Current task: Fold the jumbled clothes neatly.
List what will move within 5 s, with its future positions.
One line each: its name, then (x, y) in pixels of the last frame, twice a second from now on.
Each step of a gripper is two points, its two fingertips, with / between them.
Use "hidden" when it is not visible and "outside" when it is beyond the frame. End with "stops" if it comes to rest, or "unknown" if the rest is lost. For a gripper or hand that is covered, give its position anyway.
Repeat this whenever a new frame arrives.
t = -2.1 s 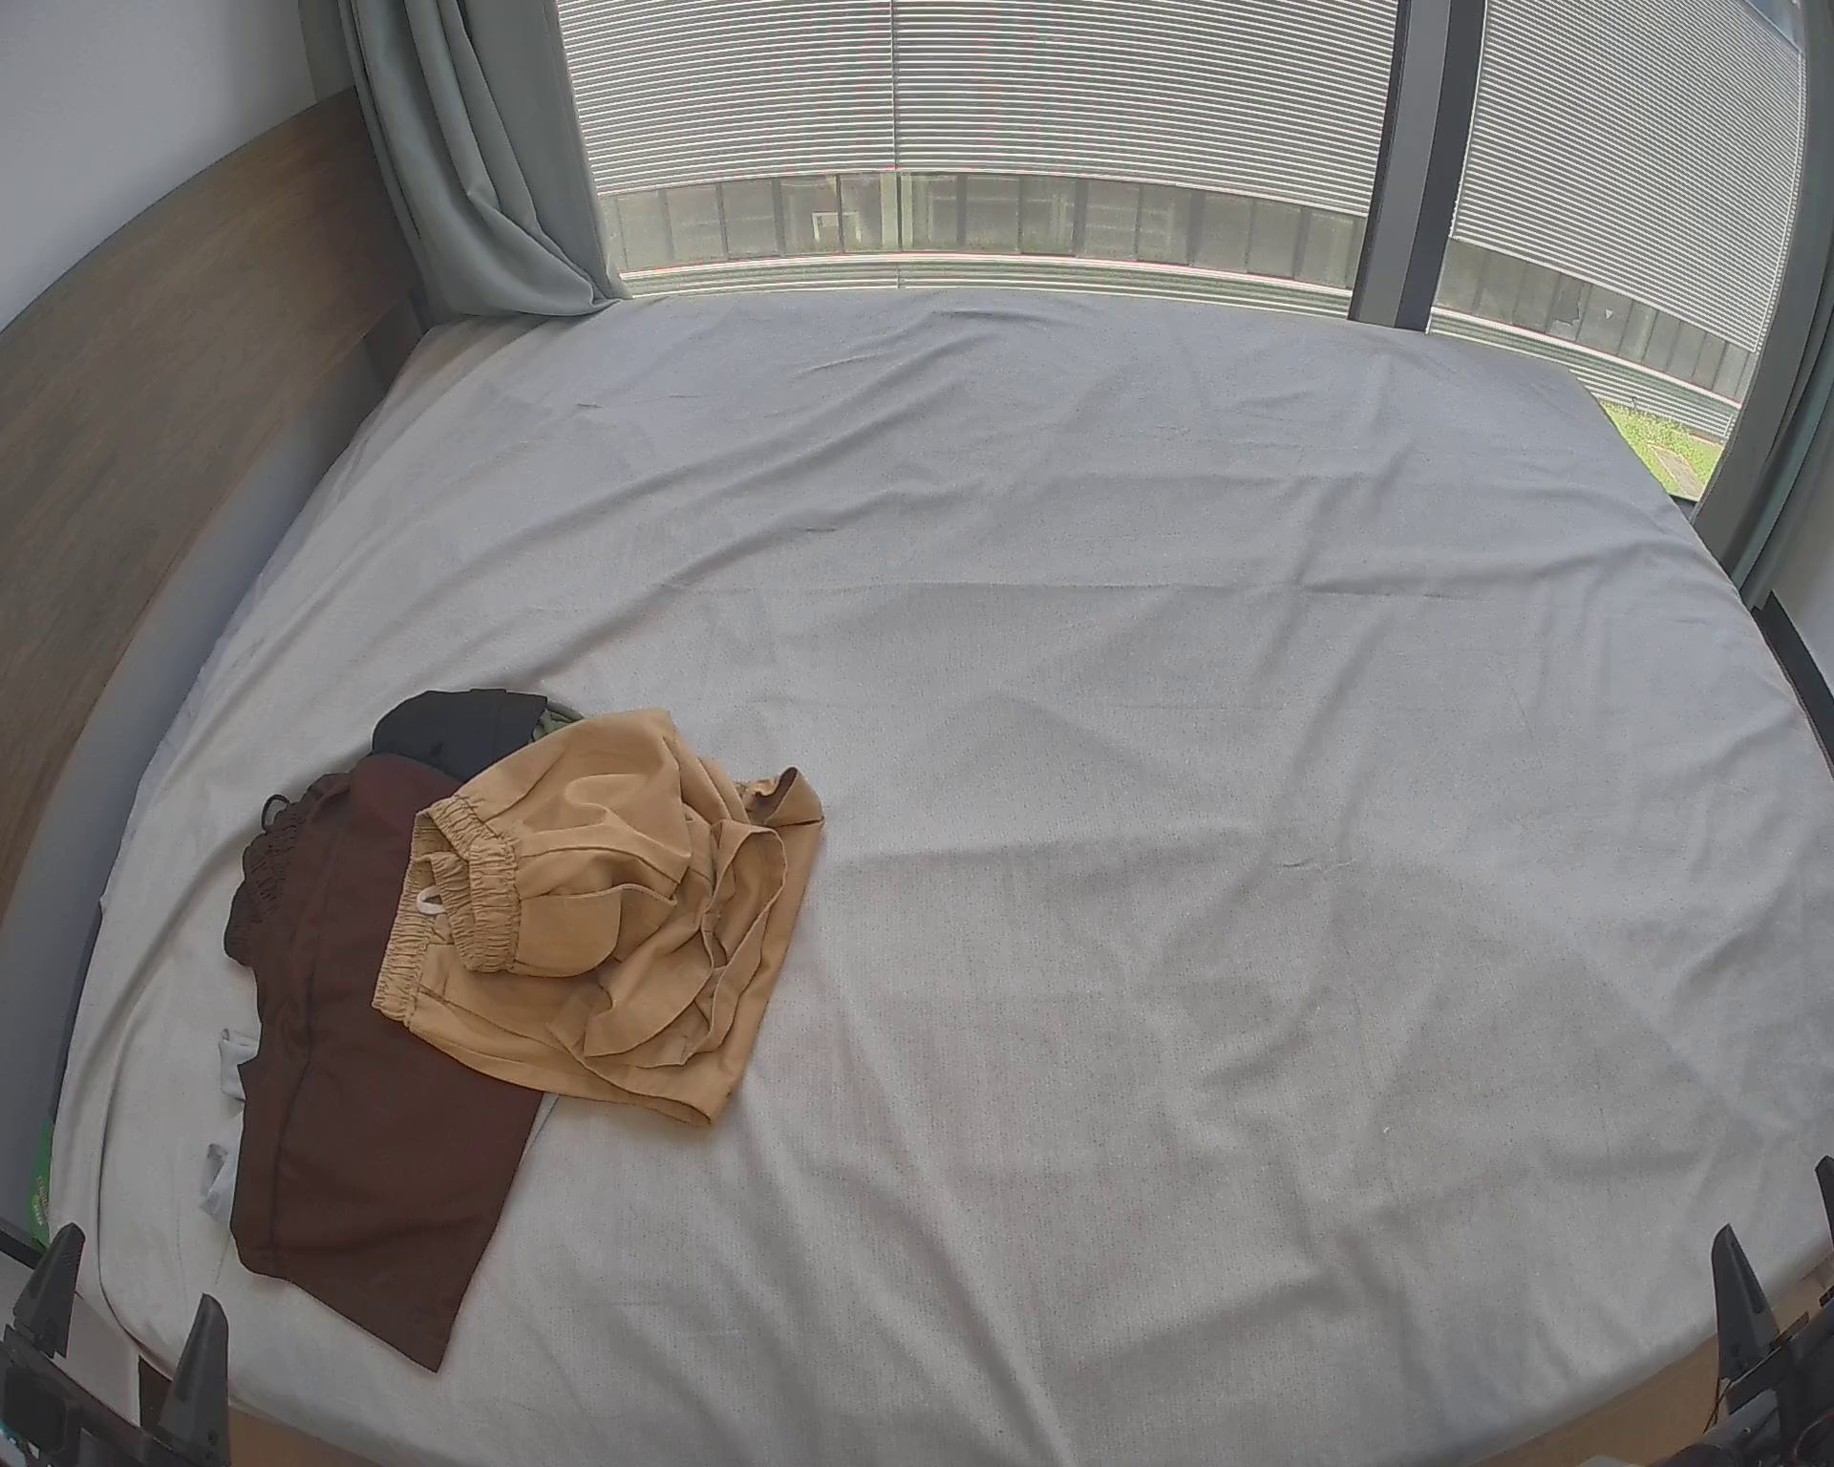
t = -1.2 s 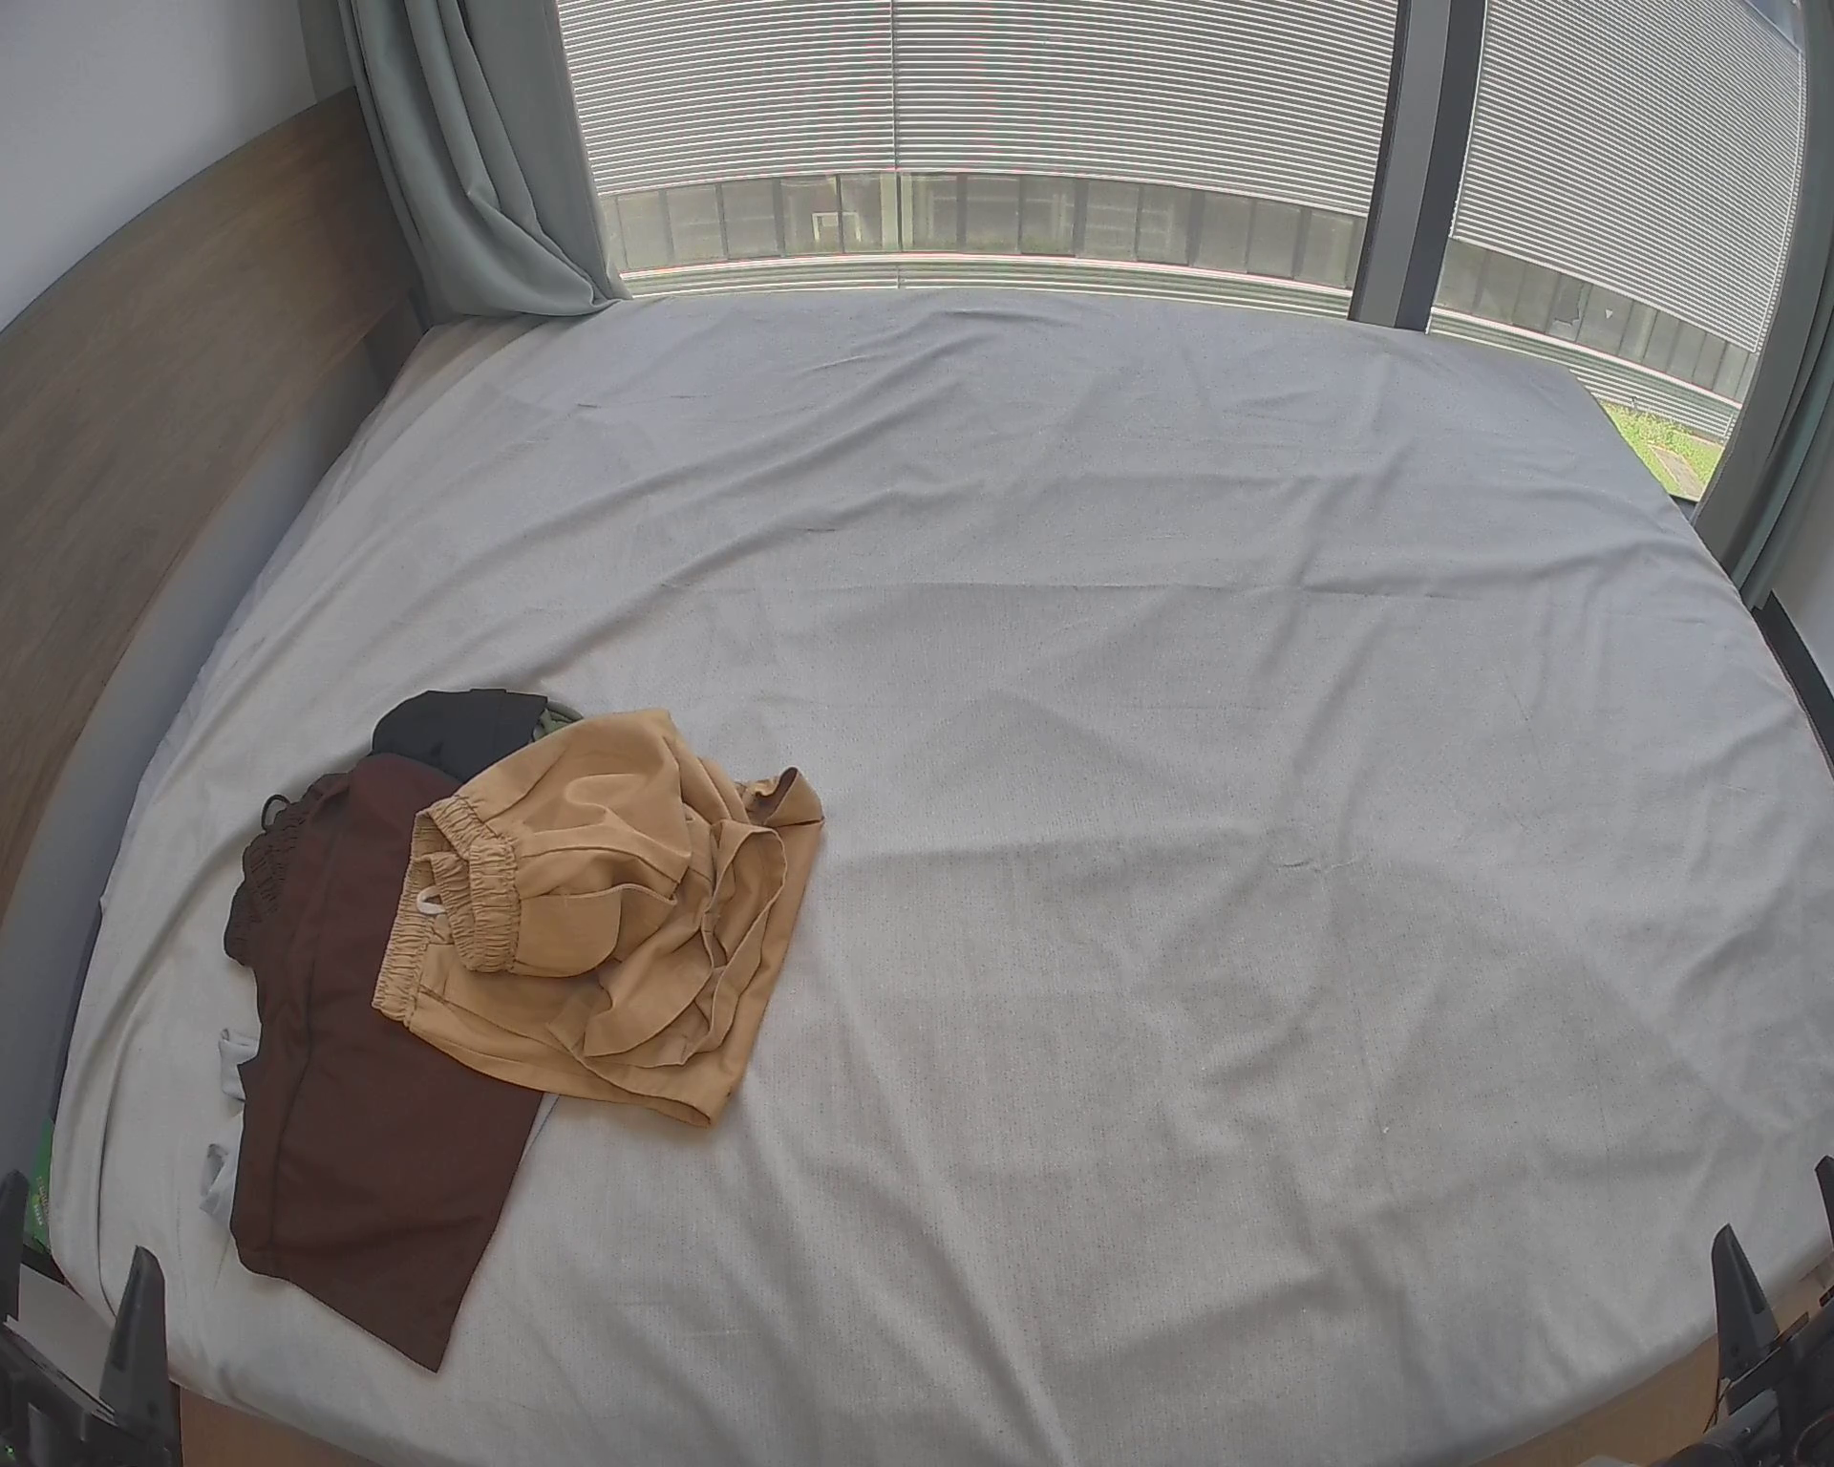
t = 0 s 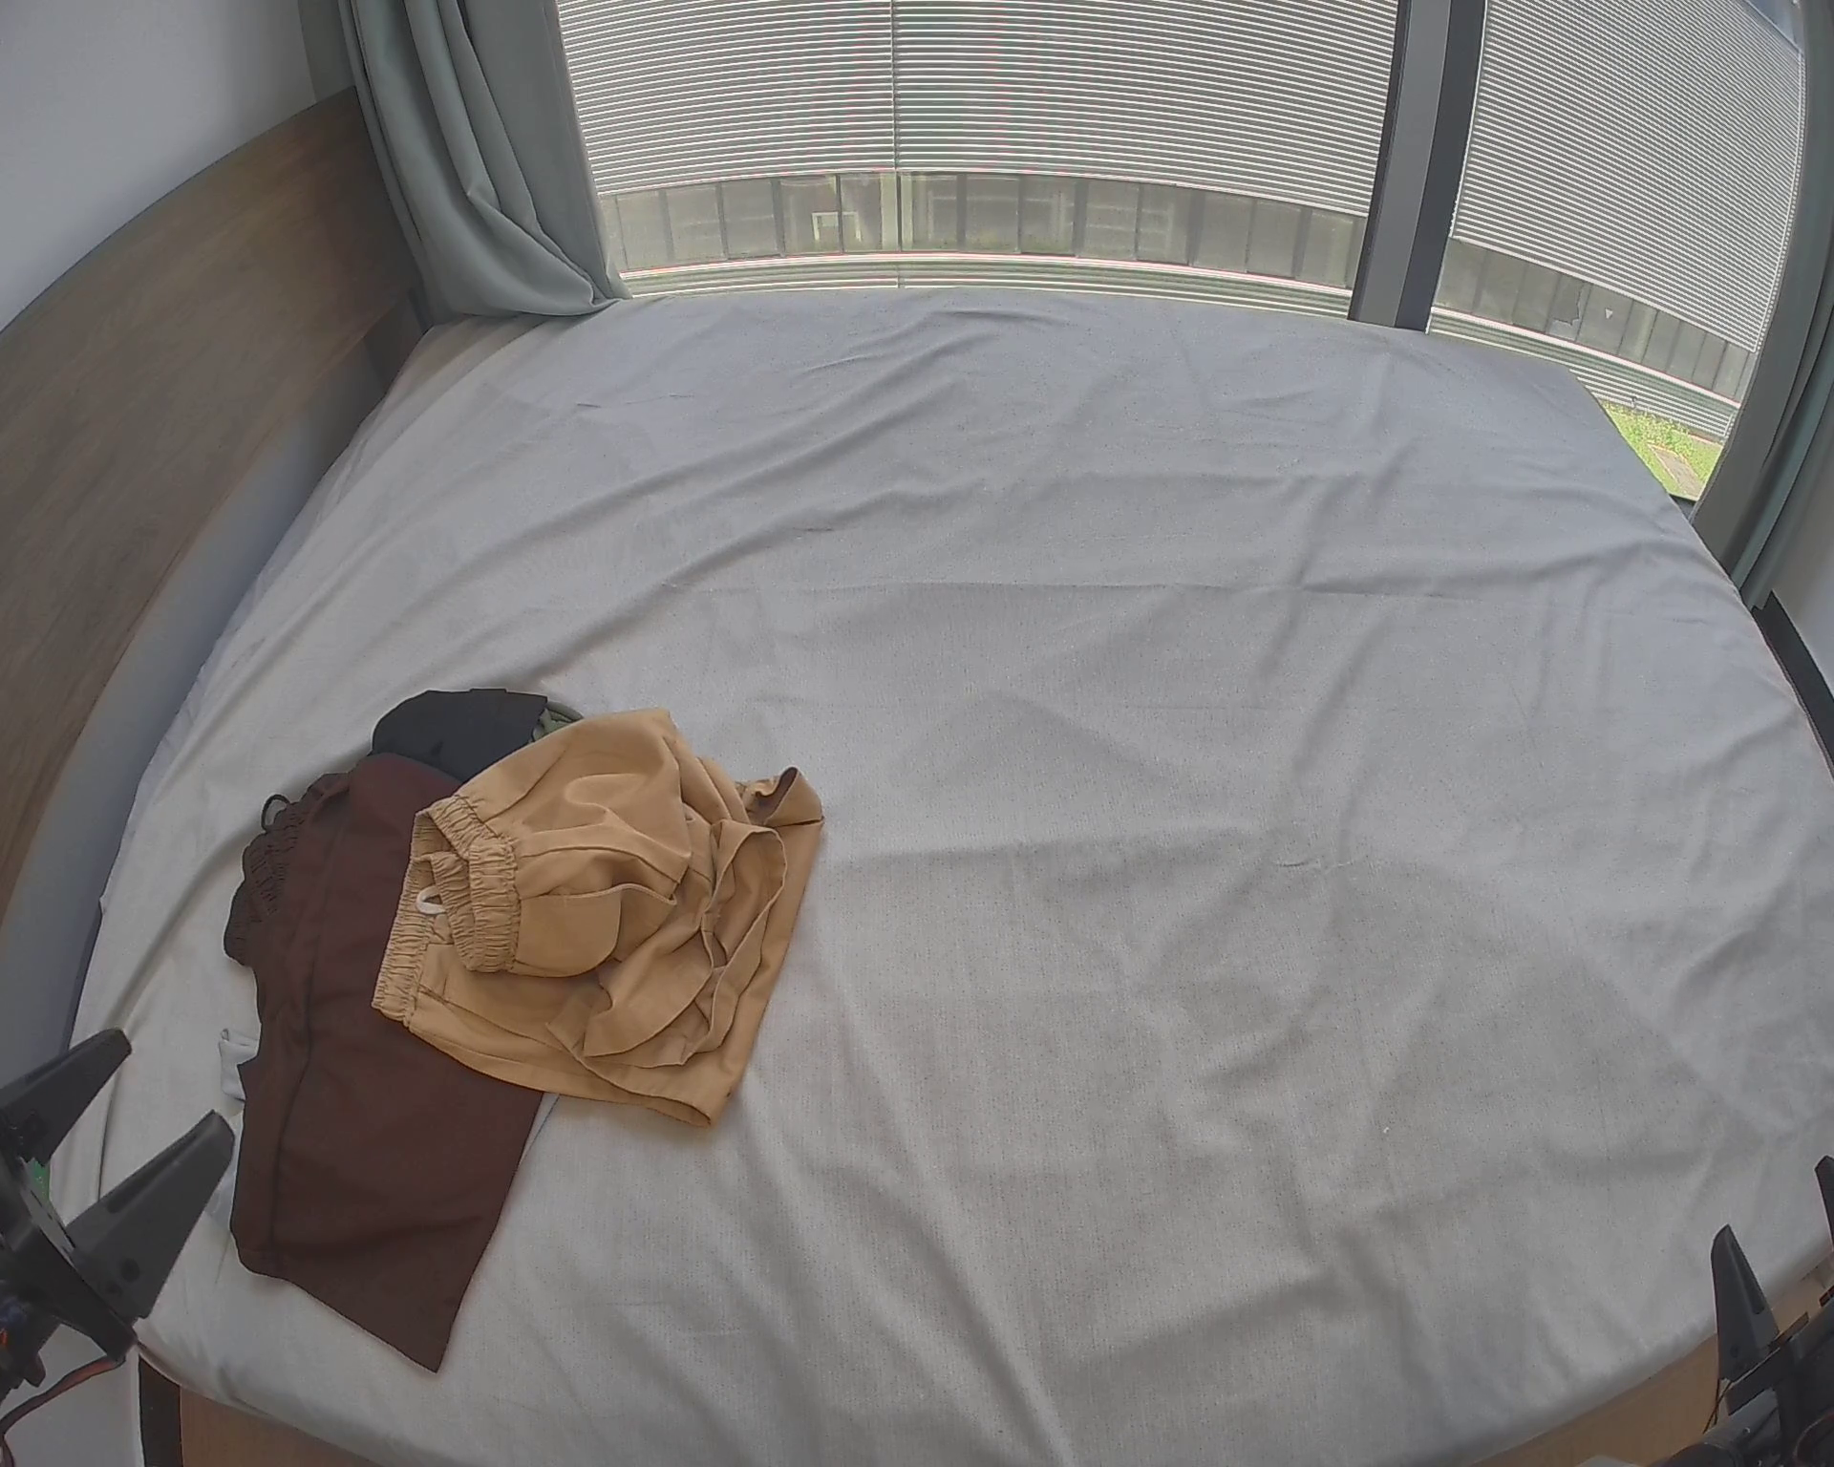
robot's left gripper: (126, 1042)/(221, 1127) (213, 1007)/(301, 1066) (278, 940)/(357, 963) (313, 901)/(384, 906) (355, 890)/(428, 883) (392, 875)/(468, 859) (419, 877)/(497, 869) (457, 883)/(537, 878) (504, 882)/(585, 886) (523, 884)/(600, 889) (559, 882)/(563, 882)

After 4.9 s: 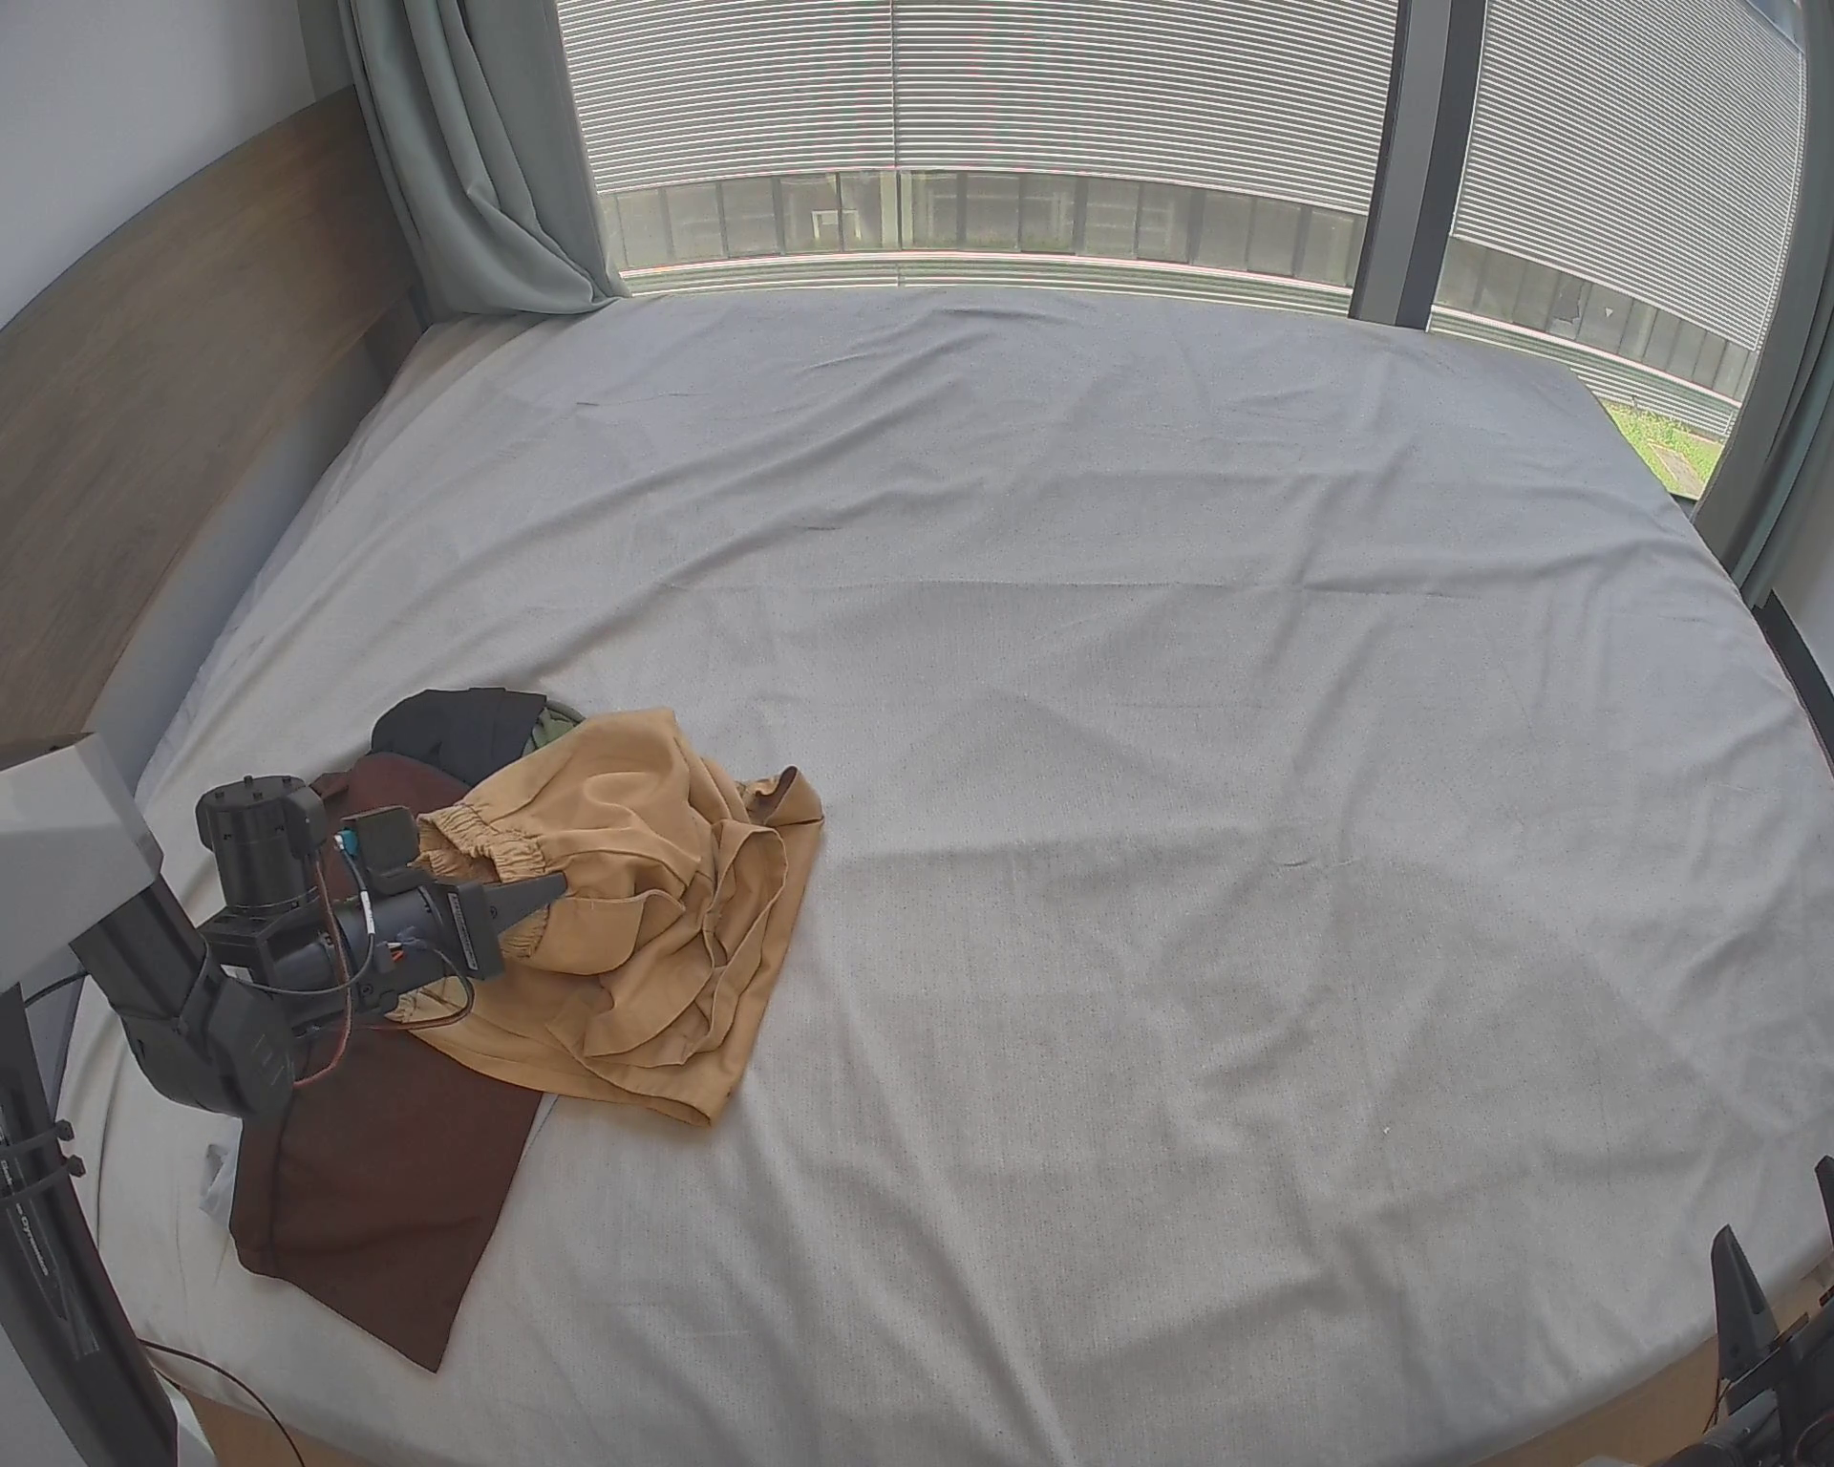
tan drawstring shorts: (607, 911) (606, 911) (610, 910) (616, 907) (629, 905) (653, 904) (678, 903) (747, 911) (829, 932) (915, 971) (1041, 1021)
robot's left gripper: (559, 884)/(564, 884) (547, 880)/(551, 879) (530, 897)/(534, 896) (531, 865)/(536, 864) (546, 799)/(549, 796) (590, 749)/(594, 744) (663, 725)/(668, 718) (781, 689)/(785, 681) (926, 699)/(931, 692) (1090, 781)/(1097, 776) (1254, 851)/(1261, 846)

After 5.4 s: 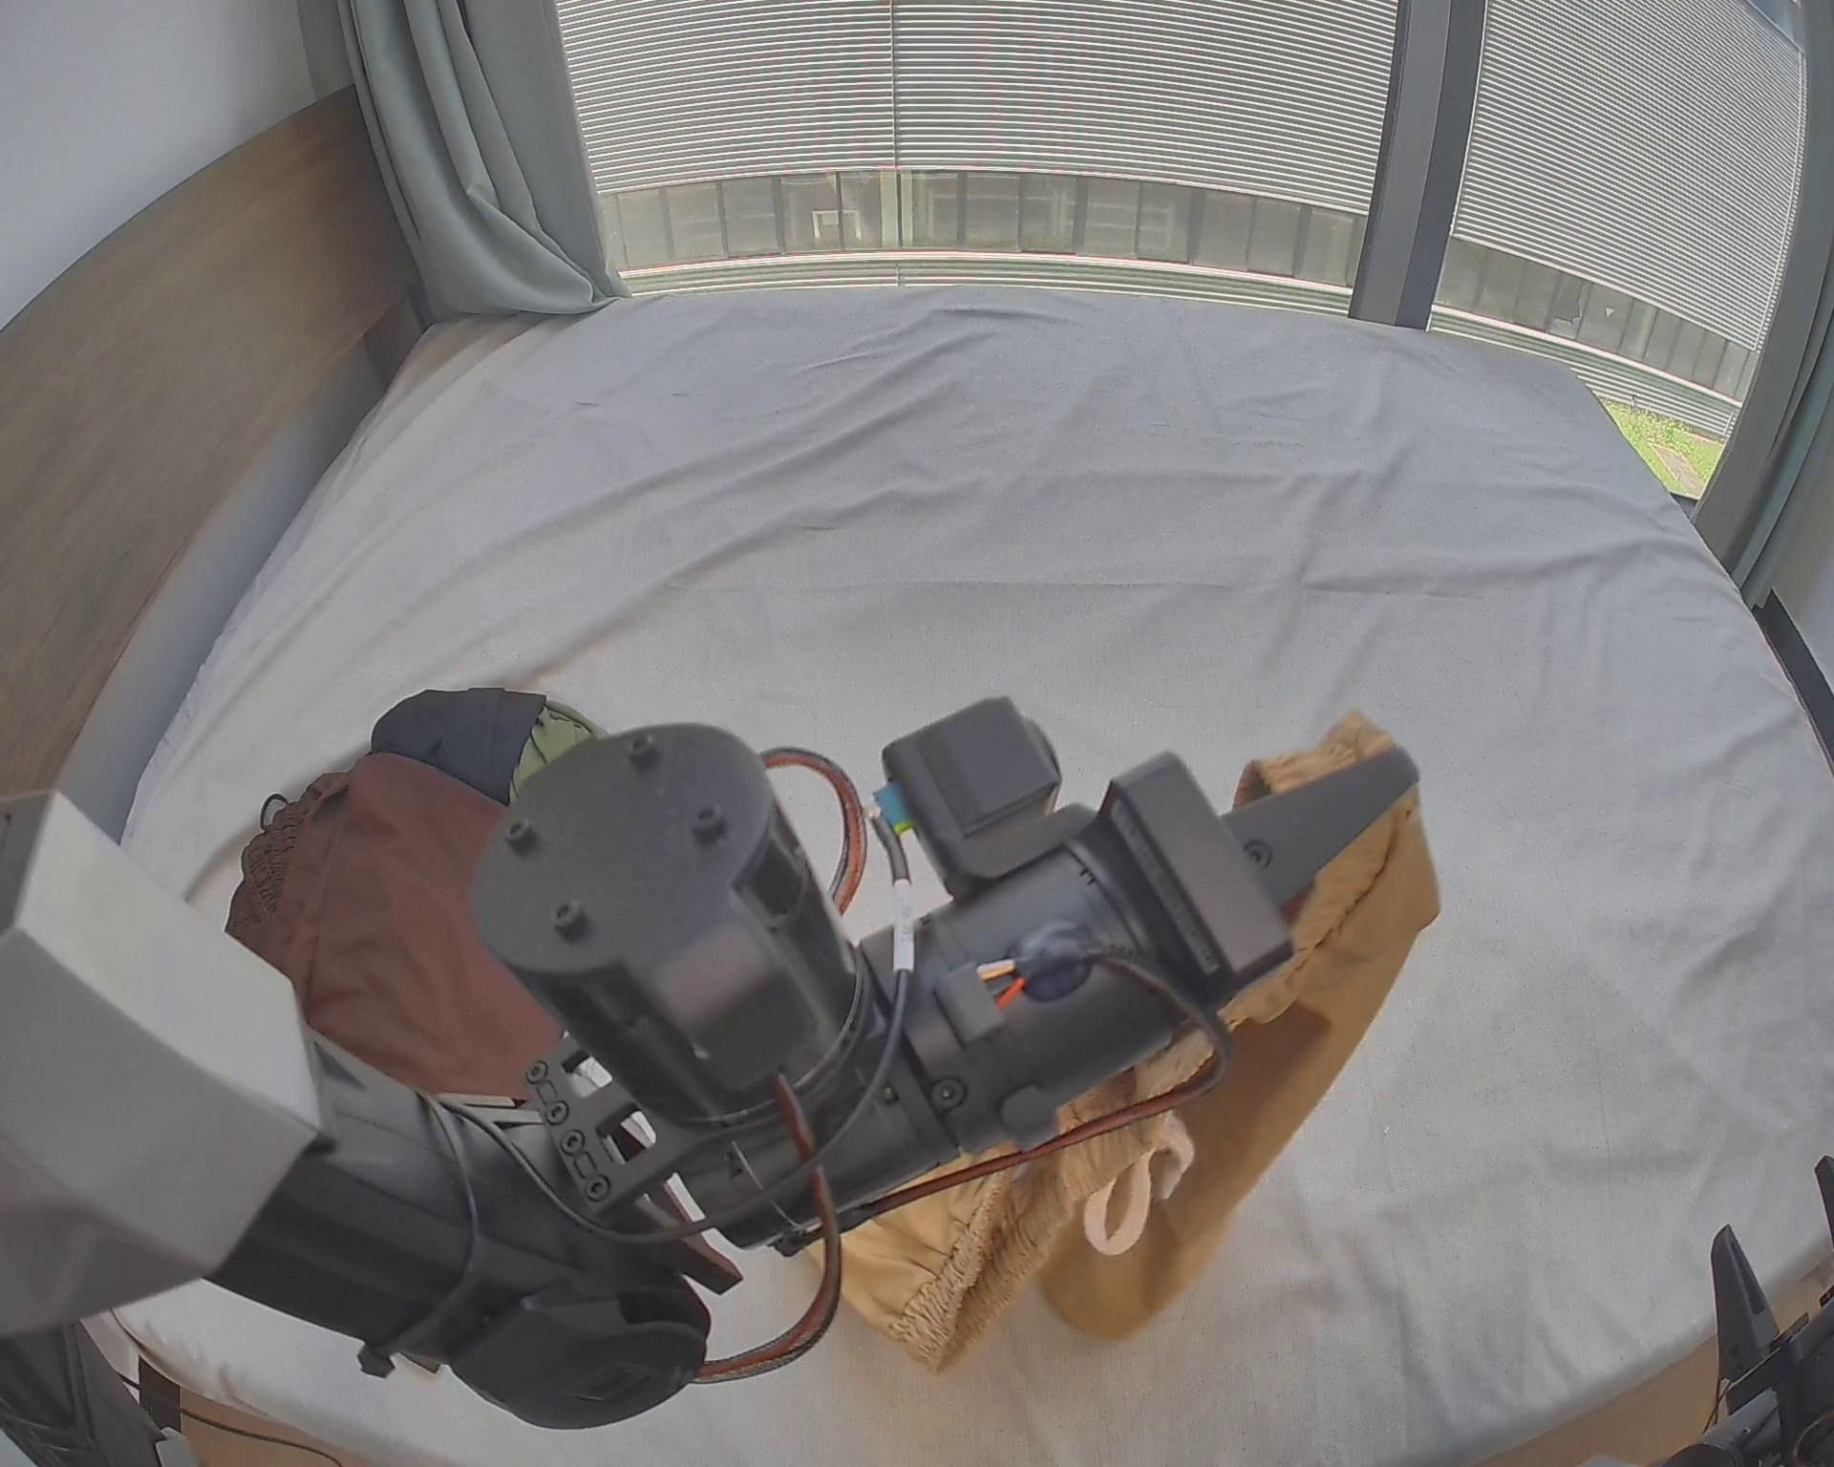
tan drawstring shorts: (1141, 1060) (1139, 1028) (1090, 1038) (1009, 1089) (974, 1092) (951, 1100) stops
robot's left gripper: (1397, 772)/(1404, 765) (1448, 462)/(1455, 448) (1088, 760)/(1093, 755) (1006, 875)/(1011, 872) (827, 909)/(832, 908) (715, 934)/(720, 932) (685, 921)/(690, 919) (685, 925)/(690, 923) (674, 922)/(679, 920) stops
robot's right gripper: (1726, 1229)/(1822, 1161) (1726, 1229)/(1822, 1161) (1726, 1229)/(1822, 1161) (1726, 1229)/(1822, 1161) (1726, 1229)/(1822, 1161) (1725, 1229)/(1822, 1161) (1724, 1230)/(1822, 1161) (1723, 1232)/(1821, 1161) (1721, 1234)/(1822, 1159) outside (1817, 1002)/outside

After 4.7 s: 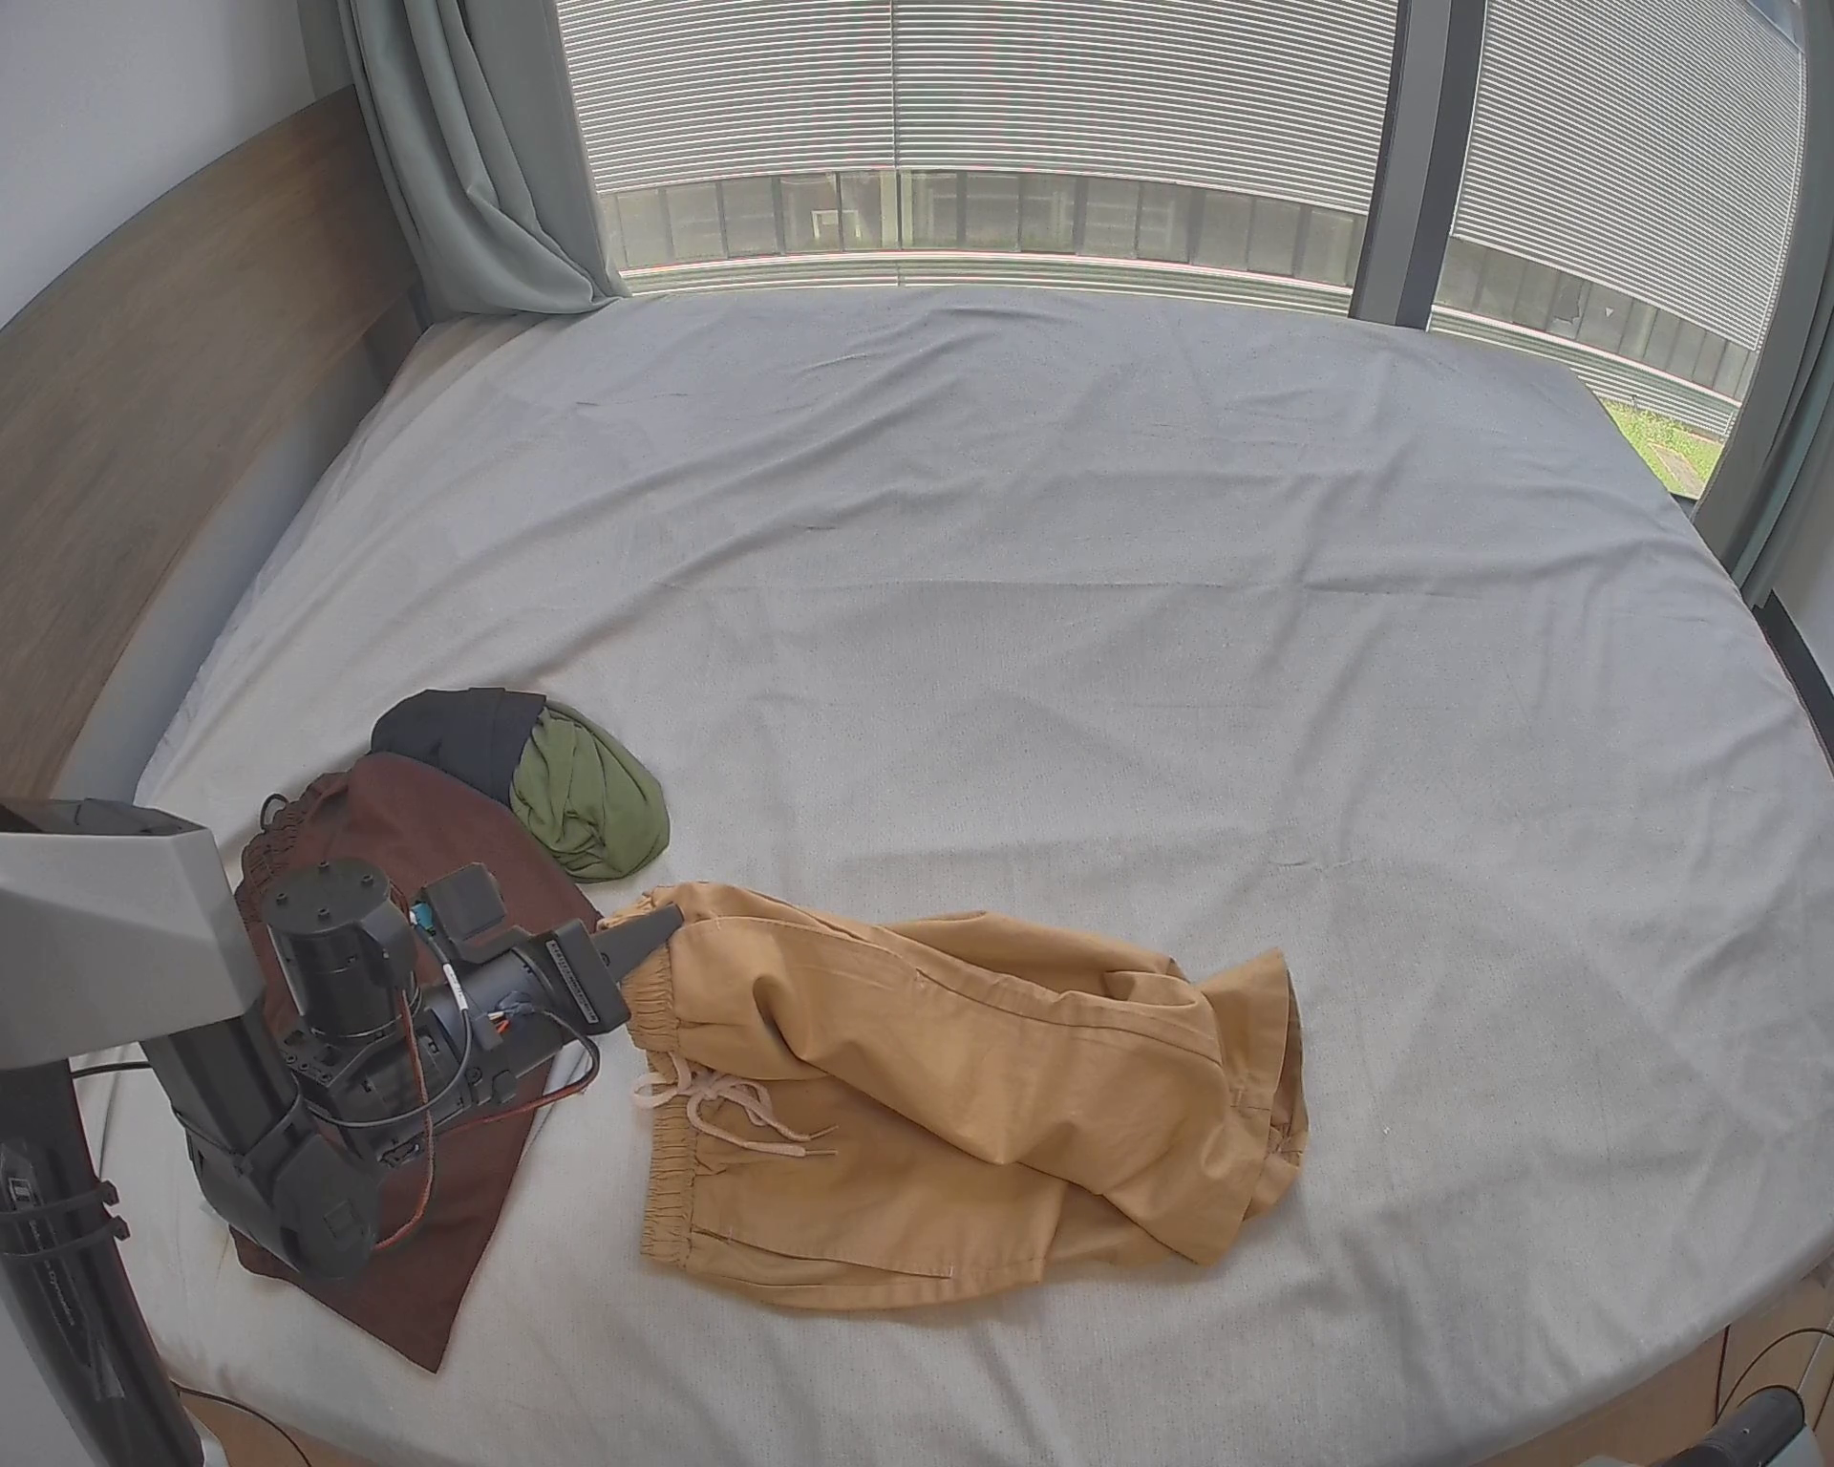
robot's left gripper: (672, 920)/(677, 918) (670, 915)/(675, 913) (648, 906)/(653, 904) (637, 928)/(642, 927) (621, 921)/(626, 920) stops
robot's right gripper: outside (1752, 1013)/(1819, 945) (1646, 969)/(1694, 910) (1539, 962)/(1569, 929) (1412, 949)/(1467, 926) (1339, 1008)/(1403, 1006) (1294, 1043)/(1363, 1044) (1262, 1060)/(1332, 1071) (1233, 1051)/(1294, 1084) (1217, 1062)/(1272, 1107) (1213, 1076)/(1244, 1105)

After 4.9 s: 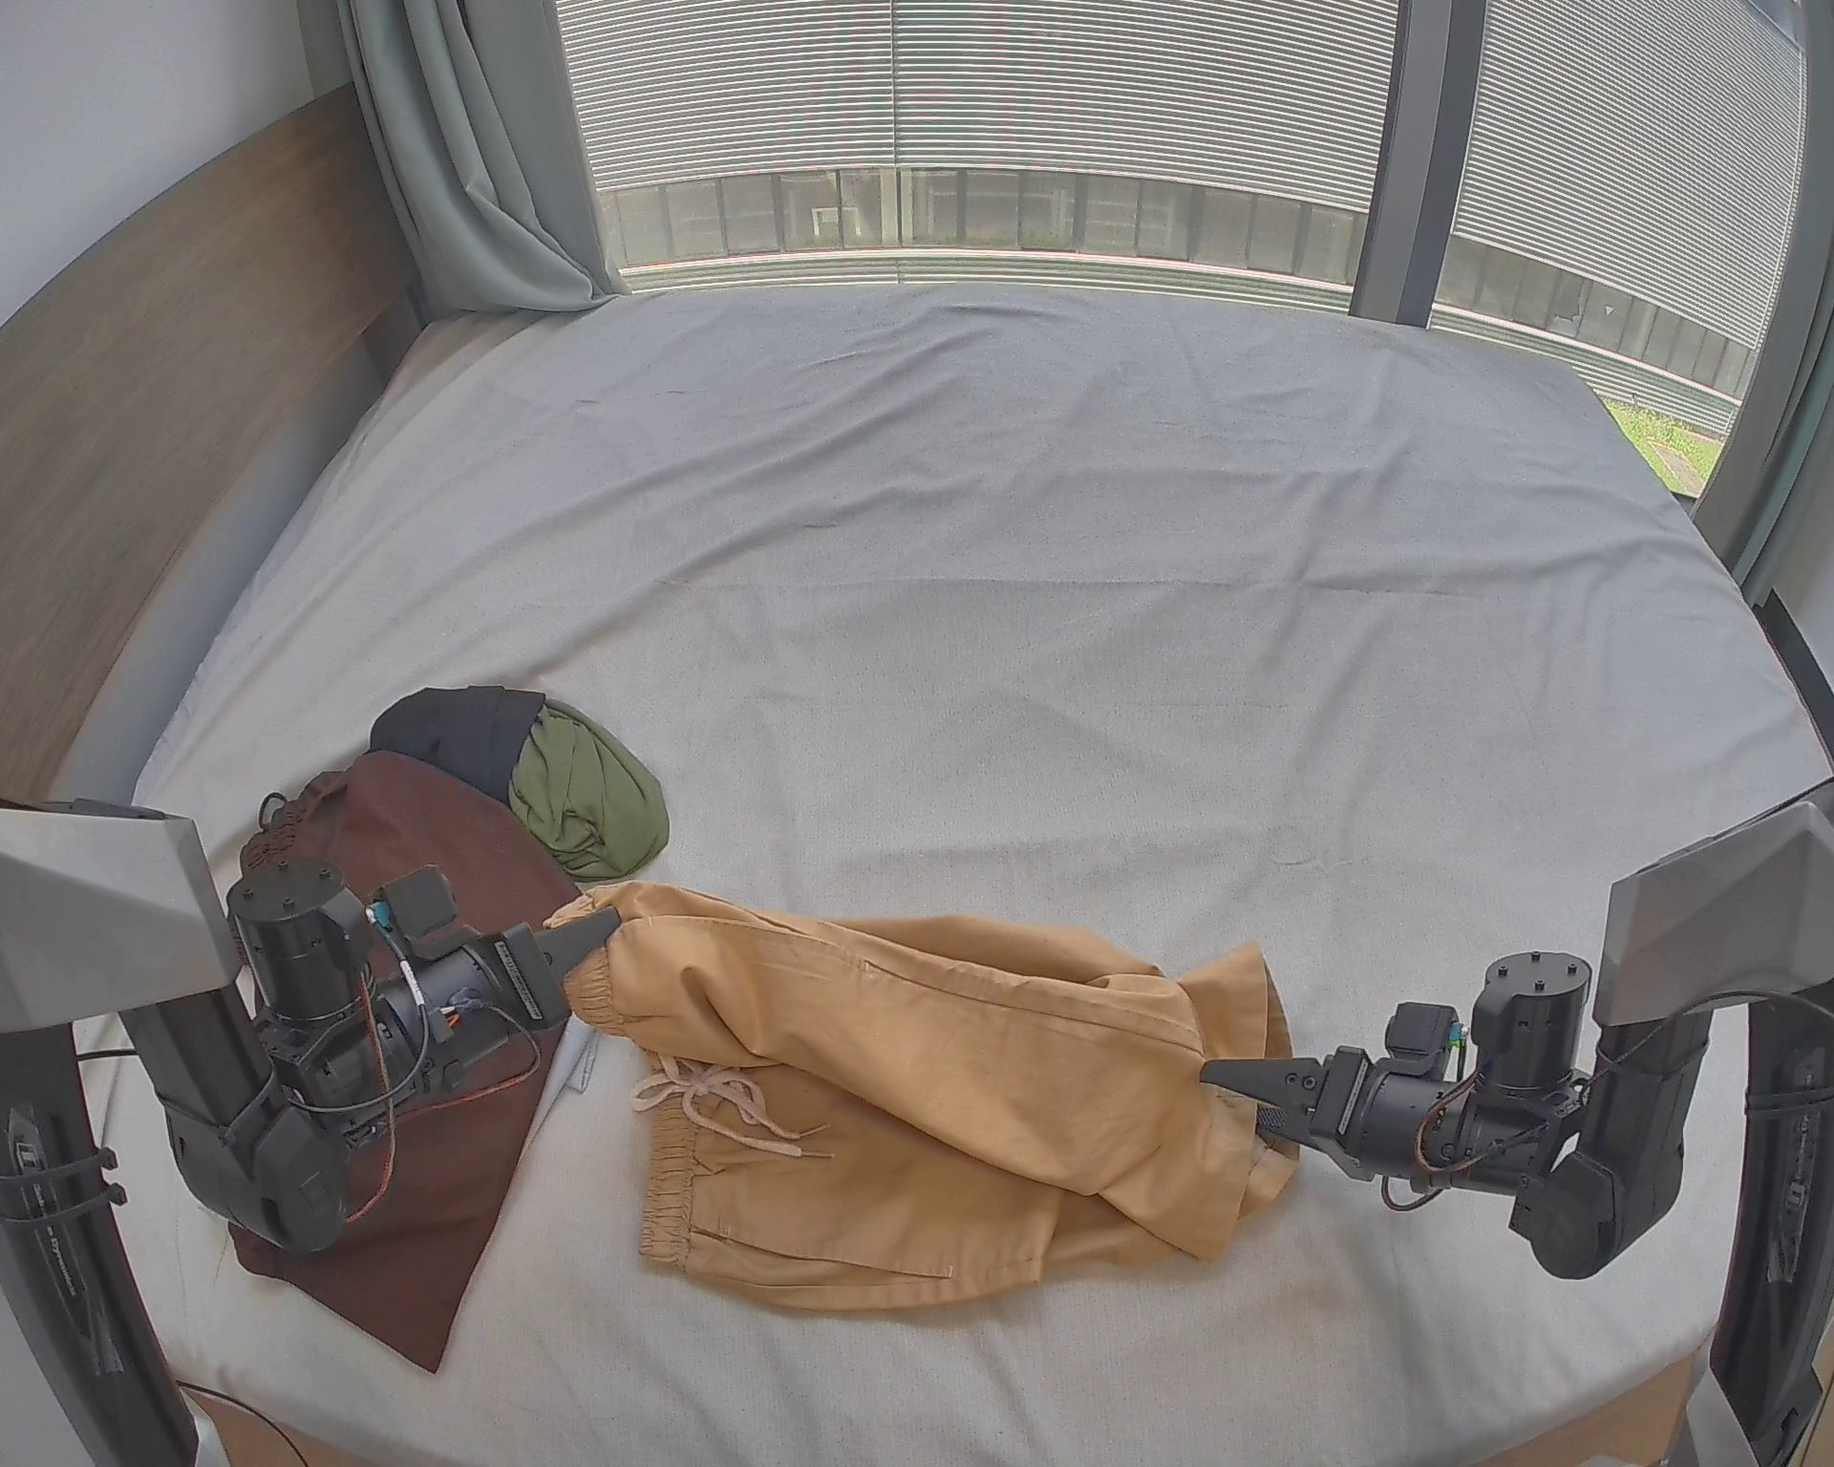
robot's right gripper: (1206, 1066)/(1254, 1109) (1229, 1084)/(1232, 1086) (1277, 1013)/(1279, 1015) (1315, 997)/(1316, 999) (1276, 1000)/(1285, 1014) (1236, 989)/(1263, 1023) (1199, 986)/(1231, 1017) (1166, 980)/(1204, 1009) (1185, 985)/(1187, 987) (1194, 974)/(1196, 975) (1215, 937)/(1217, 938)

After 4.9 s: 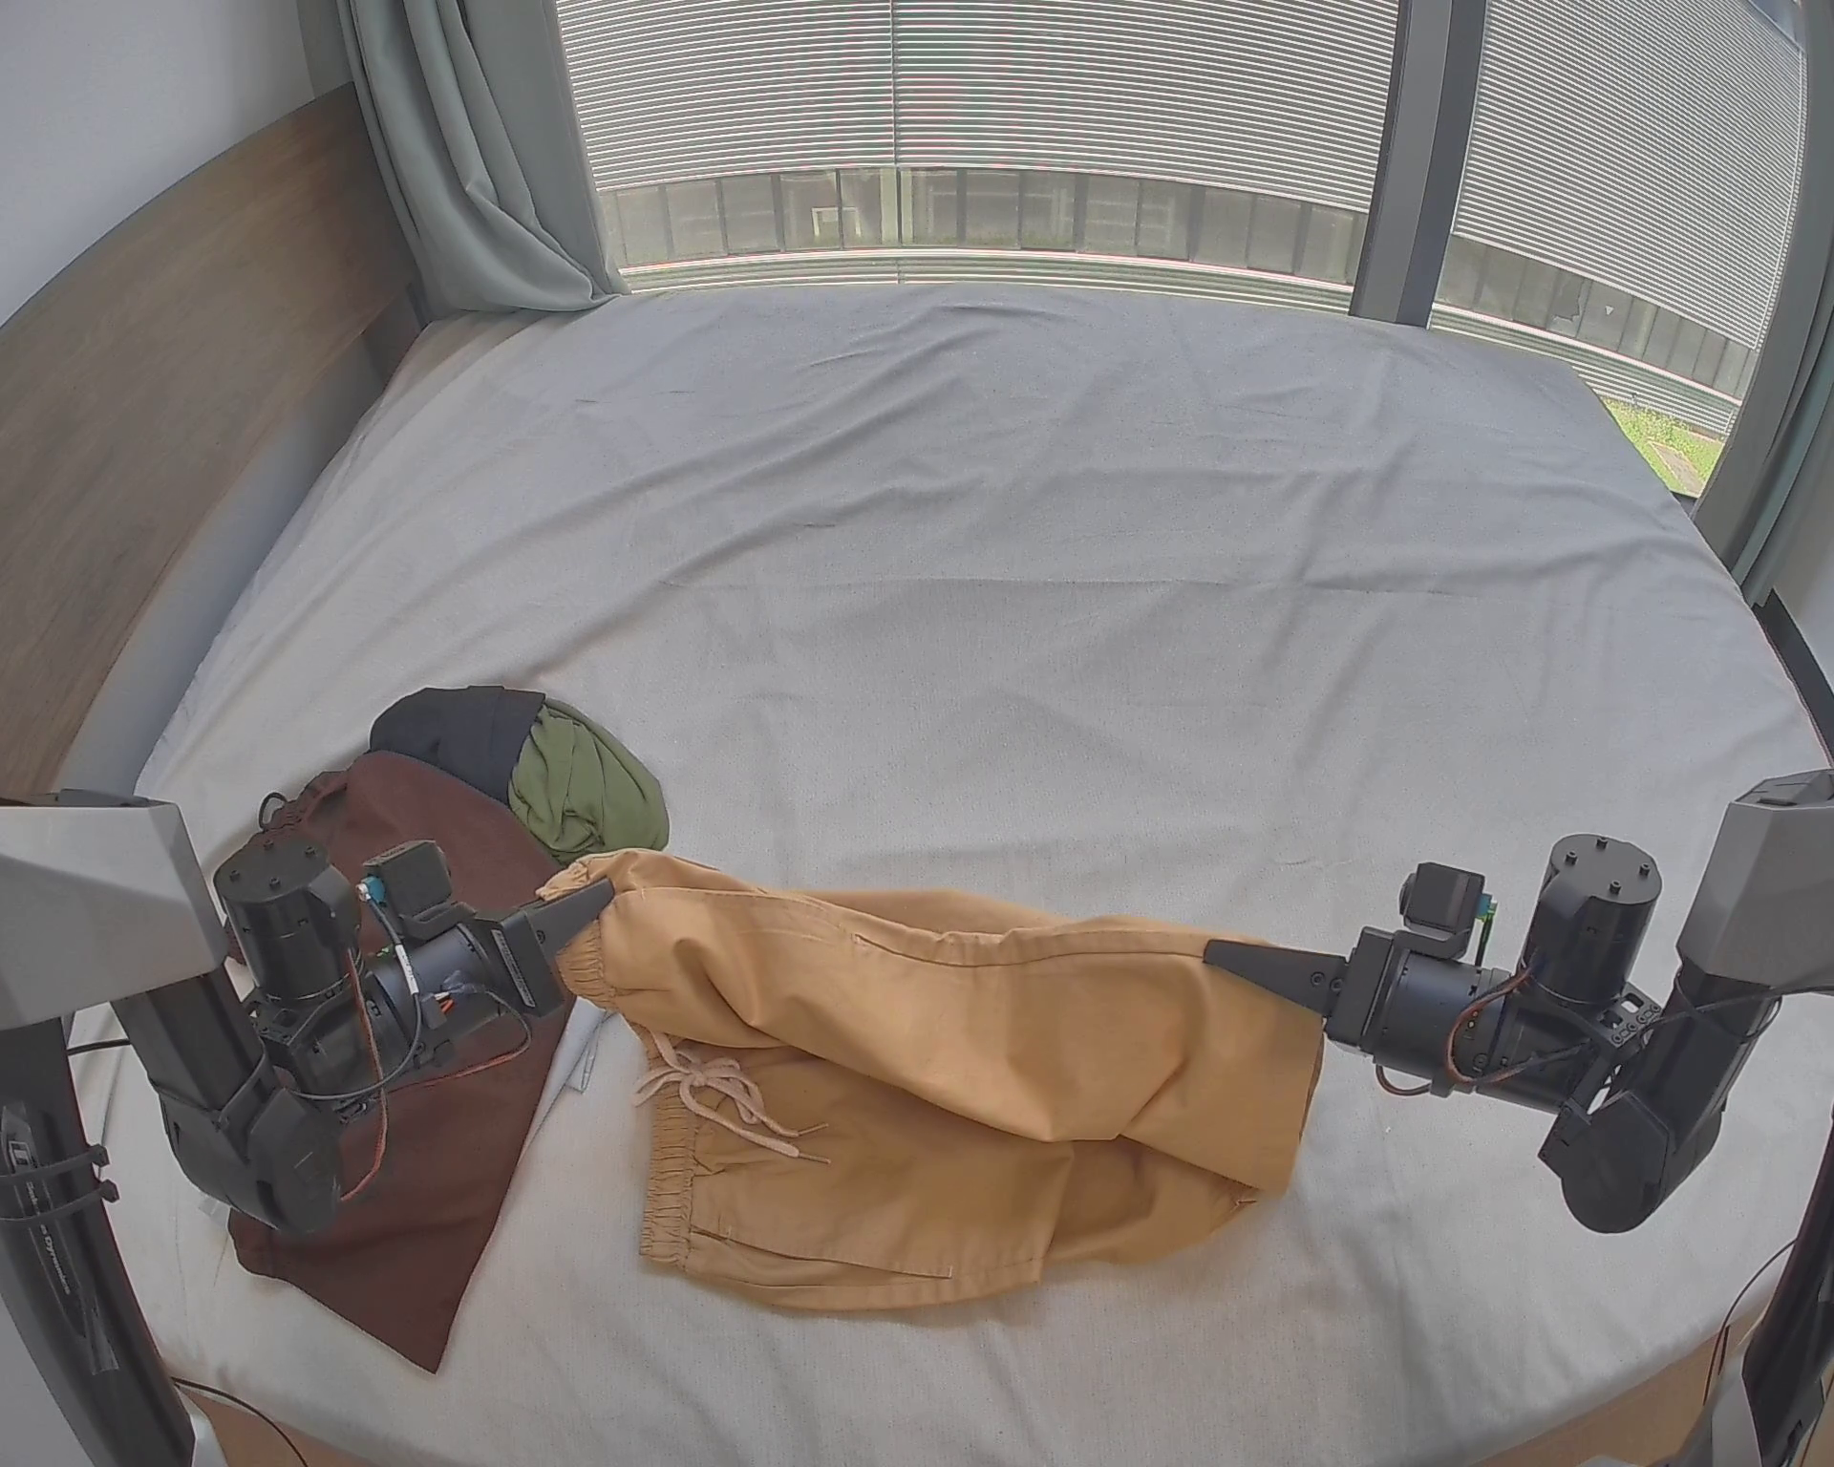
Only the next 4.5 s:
tan drawstring shorts: (937, 1077) (940, 1066) (940, 1047) (940, 1023) (941, 995) (943, 969) (949, 957) stops
robot's left gripper: (604, 891)/(609, 891) (609, 874)/(614, 875) (607, 838)/(612, 839) (594, 790)/(599, 791) (577, 756)/(582, 757) (570, 749)/(575, 750) (559, 752)/(564, 753) stops
robot's right gripper: (1210, 946)/(1212, 948) (1227, 916)/(1229, 917) (1241, 892)/(1243, 893) (1262, 856)/(1263, 856) (1279, 816)/(1281, 817) (1320, 764)/(1322, 765) (1352, 738)/(1354, 740) (1379, 719)/(1381, 720) (1389, 716)/(1391, 717) (1360, 708)/(1362, 710)

